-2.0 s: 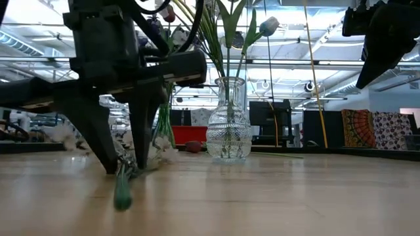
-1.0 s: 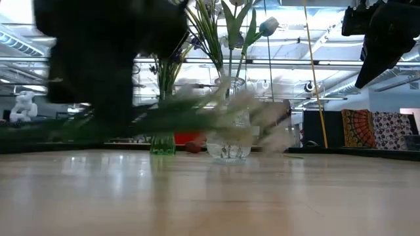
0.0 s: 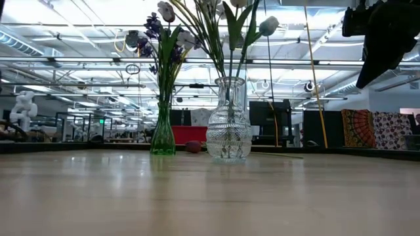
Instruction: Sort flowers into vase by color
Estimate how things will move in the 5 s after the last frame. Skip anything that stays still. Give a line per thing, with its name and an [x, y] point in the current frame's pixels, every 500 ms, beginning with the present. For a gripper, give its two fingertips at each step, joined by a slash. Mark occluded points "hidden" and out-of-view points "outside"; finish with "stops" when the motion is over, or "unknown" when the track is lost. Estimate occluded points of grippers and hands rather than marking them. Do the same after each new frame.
white flower bunch: hidden [222, 13] [225, 21] [230, 27] [233, 29] [235, 33] [233, 30] [232, 30] [232, 37] [233, 44] [238, 51]
robot's left gripper: outside [251, 9]/[252, 8] [245, 25]/[247, 23] [245, 30]/[248, 28] [247, 26]/[250, 23] [248, 26]/[250, 23] [244, 28]/[255, 15] outside [225, 26]/[236, 10] [226, 24]/[237, 5] [222, 29]/[233, 12]
robot's right gripper: [359, 87]/[359, 87] [358, 87]/[358, 87] [353, 85]/[353, 85] [347, 81]/[347, 81] [342, 78]/[342, 78] [340, 76]/[340, 76] [340, 76]/[340, 76] [338, 75]/[338, 75] stops

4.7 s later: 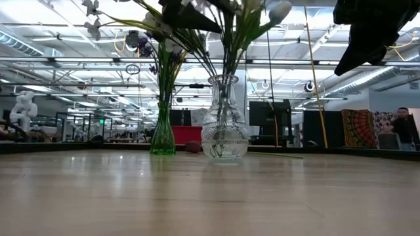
white flower bunch: [233, 47] [241, 53] [245, 56] stops
robot's left gripper: [221, 29]/[233, 13] [222, 26]/[232, 9] [231, 8]/outside outside outside outside outside outside outside [101, 44]/[101, 44] [104, 59]/[104, 59]
robot's right gripper: [337, 74]/[337, 74] [337, 74]/[337, 74] [336, 74]/[336, 74] [336, 74]/[336, 74] [336, 74]/[336, 74] [336, 74]/[336, 74] [336, 74]/[336, 74] [335, 74]/[335, 74] [333, 74]/[333, 74] [323, 79]/[323, 79] [295, 111]/[295, 111]

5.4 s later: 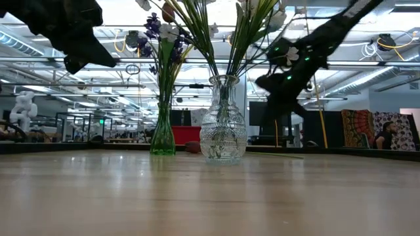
red tulip: [236, 150] [236, 150] [236, 150] [238, 150] [265, 108] [288, 53] [301, 5] hidden hidden hidden hidden
robot's left gripper: [114, 64]/[114, 64] [117, 66]/[117, 66] [117, 67]/[117, 67] [114, 66]/[114, 66] [111, 64]/[111, 64] [113, 57]/[113, 57] [115, 40]/[115, 40] [115, 40]/[115, 40] [108, 30]/[108, 30] outside outside
robot's right gripper: [263, 123]/[263, 123] [242, 136]/[242, 136] [240, 150]/[244, 150] [253, 162]/[253, 162] [280, 120]/[280, 120] [306, 46]/[306, 46] [314, 9]/[314, 9] outside outside outside outside

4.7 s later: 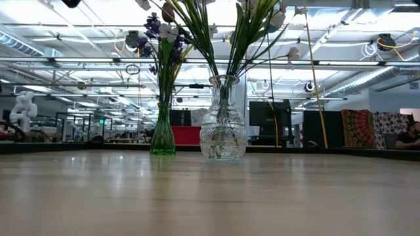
red tulip: hidden hidden hidden hidden hidden [142, 10] [154, 21] [167, 43] [168, 63] [162, 66] [155, 66]
green glass vase: [163, 131] [163, 131] [163, 131] [163, 131] [163, 131] [163, 131] [163, 131] [163, 131] [162, 131] [157, 131] [151, 131]
robot's left gripper: outside outside outside outside outside [156, 28]/[156, 28] [162, 50]/[162, 50] [169, 65]/[169, 65] [170, 86]/[170, 86] [165, 91]/[169, 86] [152, 69]/[155, 63]

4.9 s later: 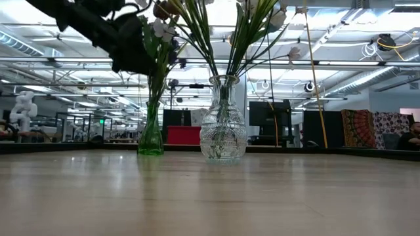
red tulip: [156, 66] [151, 69] stops
robot's left gripper: [154, 76]/[157, 70] [140, 52]/[143, 44] [127, 54]/[128, 44] [121, 85]/[119, 78] [115, 76]/[108, 64] [110, 69]/[104, 59] [113, 70]/[108, 64] [111, 66]/[103, 60] stops
robot's right gripper: outside [300, 0]/[300, 0] [300, 0]/[300, 0] [296, 6]/[296, 6] [295, 9]/[295, 9] [308, 13]/[308, 14] outside [319, 18]/[319, 18] [300, 52]/[300, 52] [311, 62]/[311, 62] [326, 59]/[326, 59]

